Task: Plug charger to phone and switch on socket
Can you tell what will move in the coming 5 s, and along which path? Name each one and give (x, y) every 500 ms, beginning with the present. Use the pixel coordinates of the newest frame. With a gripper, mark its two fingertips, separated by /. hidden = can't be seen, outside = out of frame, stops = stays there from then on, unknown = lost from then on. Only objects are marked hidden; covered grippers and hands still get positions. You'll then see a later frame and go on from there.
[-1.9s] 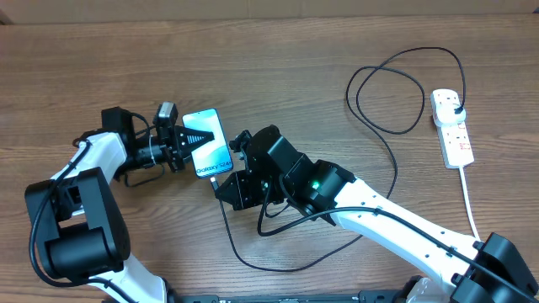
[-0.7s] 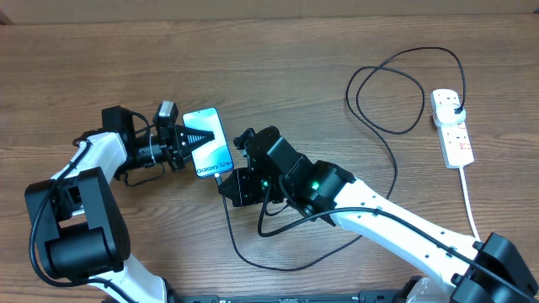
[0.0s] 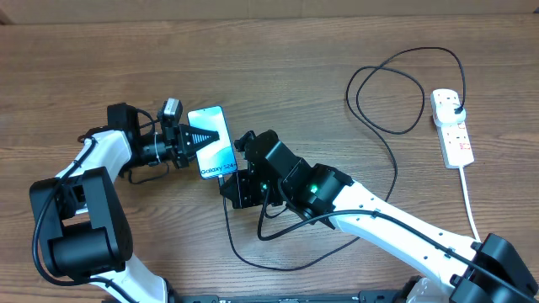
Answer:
blue-screen smartphone: (212, 142) (216, 141) (221, 141) (232, 150) (233, 140) (236, 130) (240, 128) (241, 127) (242, 124) (263, 137) (287, 145)
black charger cable plug: (221, 182) (225, 182) (227, 183) (236, 192) (237, 183) (239, 178) (242, 179) (243, 179) (243, 176) (260, 183) (283, 188)
robot's left gripper: (219, 137)/(219, 136) (223, 136)/(223, 136) (228, 136)/(228, 136) (238, 144)/(238, 144) (243, 146)/(243, 146) (241, 121)/(241, 121) (248, 122)/(248, 122) (248, 122)/(248, 122) (249, 120)/(247, 115) (236, 118)/(249, 110) (201, 127)/(231, 116)
robot's right gripper: (225, 189)/(225, 189) (228, 187)/(228, 187) (231, 188)/(231, 188) (257, 151)/(280, 157) (263, 153)/(276, 157) (256, 149)/(262, 150) (245, 159)/(247, 160) (244, 150)/(246, 151) (245, 147)/(245, 147) (263, 159)/(263, 159) (291, 164)/(291, 164)

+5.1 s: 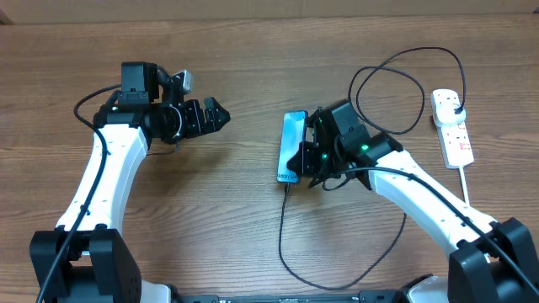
blue-screen smartphone: (292, 146) (280, 160) (269, 170) (263, 171) (261, 169) (259, 163) (259, 160) (259, 158) (259, 159) (256, 161) (251, 163)
black charger cable plug: (287, 189) (278, 200) (269, 209) (264, 209) (264, 206) (267, 199) (269, 195) (270, 193) (268, 194) (261, 196) (250, 199)
robot's right gripper: (293, 168)/(293, 168) (291, 181)/(291, 181) (272, 186)/(272, 186) (266, 188)/(268, 189) (261, 182)/(269, 184) (254, 170)/(271, 173) (255, 162)/(275, 168) (258, 156)/(280, 163) (259, 160)/(285, 170) (248, 178)/(274, 188) (244, 180)/(271, 189)

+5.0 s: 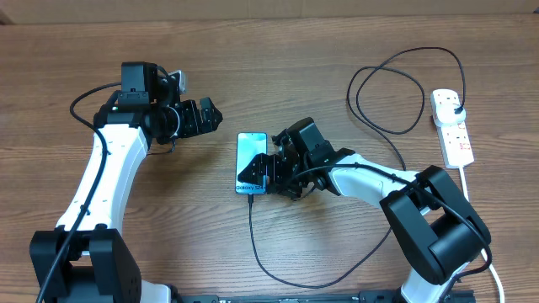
robot's left gripper: (186, 127)/(220, 117) (186, 127)/(220, 117) (186, 127)/(220, 117) (186, 127)/(220, 117) (186, 127)/(220, 117) (186, 127)/(220, 117) (186, 127)/(220, 117) (185, 124)/(219, 114) (184, 139)/(219, 130) (183, 139)/(218, 130) (184, 147)/(219, 138)
robot's right gripper: (244, 180)/(271, 189) (263, 181)/(293, 191) (315, 163)/(352, 162) (323, 161)/(361, 158) stops

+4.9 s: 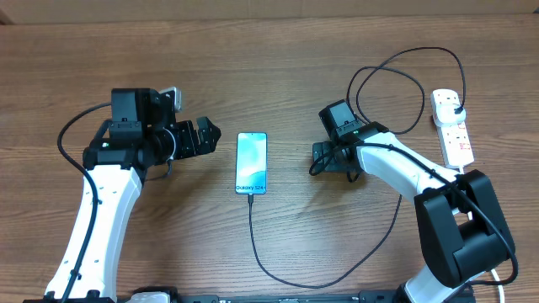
robot's left gripper: (183, 142)/(218, 134) (186, 149)/(220, 144) (189, 150)/(225, 156) (178, 168)/(216, 172) (171, 178)/(211, 182) (157, 176)/(202, 182) (146, 175)/(192, 181) (140, 178)/(187, 178) stops

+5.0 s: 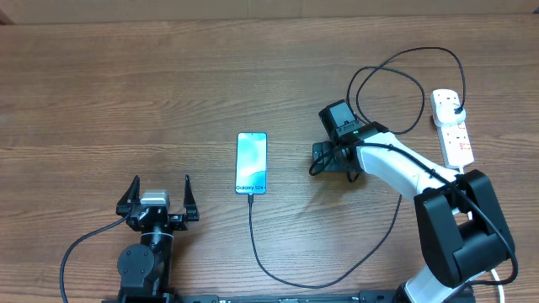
robot's right gripper: (323, 161)/(361, 158) (323, 161)/(361, 158) (323, 161)/(361, 158) (323, 161)/(361, 158) (321, 161)/(359, 158) (325, 131)/(367, 130) (347, 116)/(394, 116) (345, 116)/(392, 116) (333, 121)/(377, 120) (327, 133)/(367, 136) (429, 94)/(464, 124)

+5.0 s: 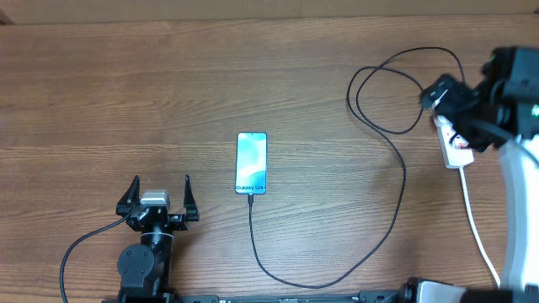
robot's right gripper: (429, 94)/(464, 124) (464, 108)/(492, 139) (469, 118)/(495, 147) (471, 118)/(499, 148) (469, 123)/(495, 153) (466, 126)/(490, 156) (463, 127)/(488, 157) (465, 126)/(491, 155) (472, 124)/(494, 155) (469, 124)/(490, 156) (464, 125)/(486, 157)

